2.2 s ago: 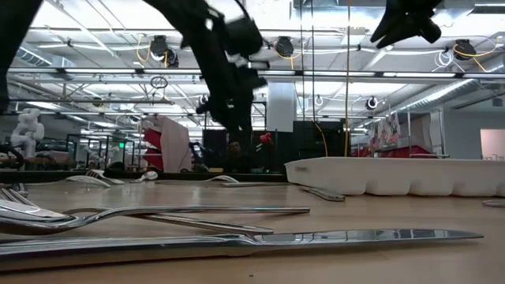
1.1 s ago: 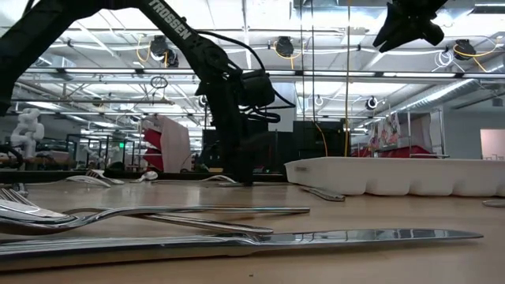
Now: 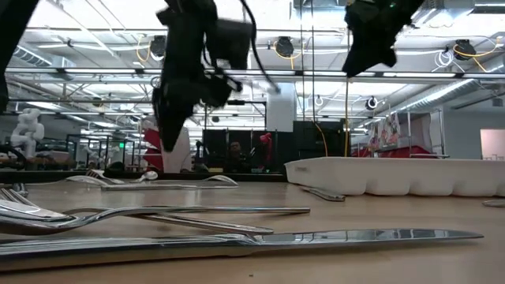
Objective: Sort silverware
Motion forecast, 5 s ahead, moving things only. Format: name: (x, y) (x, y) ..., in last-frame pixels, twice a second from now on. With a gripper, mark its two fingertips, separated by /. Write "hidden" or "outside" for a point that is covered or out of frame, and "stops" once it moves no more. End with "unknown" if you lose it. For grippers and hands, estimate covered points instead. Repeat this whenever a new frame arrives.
silver table knife: (169, 187) (169, 187) (169, 187) (169, 187) (169, 187) (169, 187) (169, 187) (204, 187) (239, 187) (247, 187) (247, 187)
robot's left gripper: (165, 148)/(165, 148) (143, 28)/(145, 26) outside (118, 3)/(119, 1) (116, 5)/(117, 3) (116, 5)/(117, 3) (114, 7)/(115, 5) stops
robot's right gripper: (341, 73)/(344, 78) (266, 96)/(269, 103) (186, 119)/(187, 123) (141, 156)/(140, 153) (163, 183)/(159, 176) (183, 213)/(178, 207) (195, 220)/(196, 218) (221, 220)/(222, 219) (259, 182)/(259, 181) (244, 178)/(240, 178) (234, 182)/(228, 180)

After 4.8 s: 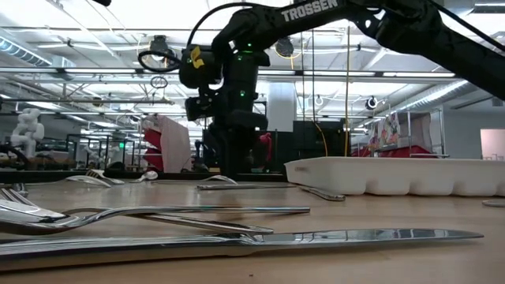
silver table knife: (247, 187) (247, 187) (245, 180) (243, 167) (240, 155) (260, 126) (286, 93) (375, 113) (448, 135) hidden hidden
robot's right gripper: (233, 177)/(227, 175) (243, 192)/(236, 190) (241, 213)/(240, 213) (231, 193)/(231, 193) (211, 154)/(211, 154) (241, 100)/(241, 100) (296, 95)/(296, 95) (402, 111)/(402, 111) (438, 129)/(438, 129) (439, 155)/(439, 155) (446, 168)/(445, 168)

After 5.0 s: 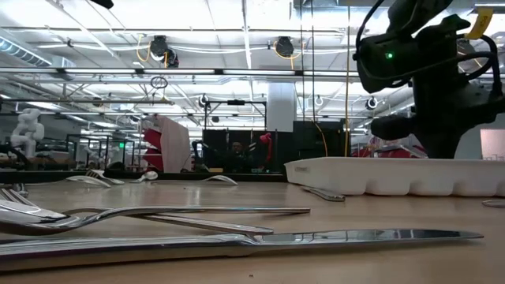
silver spoon: (497, 204) (497, 204) (497, 204) (497, 204) (497, 204) (497, 204) (490, 199) (470, 129) (332, 48) (315, 19) hidden
robot's left gripper: (114, 10)/(115, 9) (114, 10)/(115, 9) (114, 10)/(115, 9) (112, 12)/(113, 11) (112, 11)/(113, 10) (112, 11)/(113, 10) (112, 11)/(113, 10) (112, 11)/(114, 10) outside outside outside
robot's right gripper: (446, 168)/(445, 168) (445, 167)/(426, 168) (419, 119)/(404, 122) outside outside outside outside (497, 137)/(497, 137) (330, 52)/(330, 52) (308, 11)/(308, 11) outside

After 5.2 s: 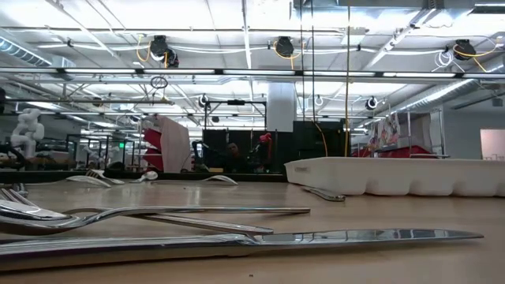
robot's left gripper: outside outside outside outside outside outside outside outside outside outside (272, 20)/(272, 19)

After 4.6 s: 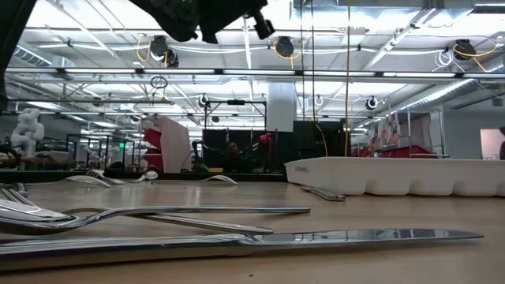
silver spoon: hidden (273, 23) (273, 90) (292, 121) (312, 129) (320, 139) (319, 147) (312, 153) (314, 151) (318, 148) hidden
robot's left gripper: outside (271, 29)/(271, 28) (261, 84)/(261, 84) (270, 105)/(270, 105) (293, 113)/(293, 113) (308, 125)/(308, 125) (309, 126)/(309, 126) (298, 146)/(298, 146) (294, 136)/(293, 136) (306, 135)/(305, 135) (312, 134)/(309, 134)

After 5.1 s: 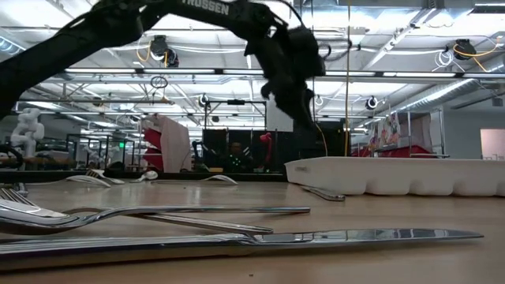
silver fork: hidden hidden hidden hidden hidden hidden hidden hidden (467, 20) (456, 13) (431, 46)
robot's left gripper: (312, 127)/(310, 127) (271, 4)/outside outside outside outside outside outside outside outside outside outside
robot's right gripper: outside outside outside outside outside outside outside outside outside (375, 4)/(375, 8) (371, 46)/(374, 46)

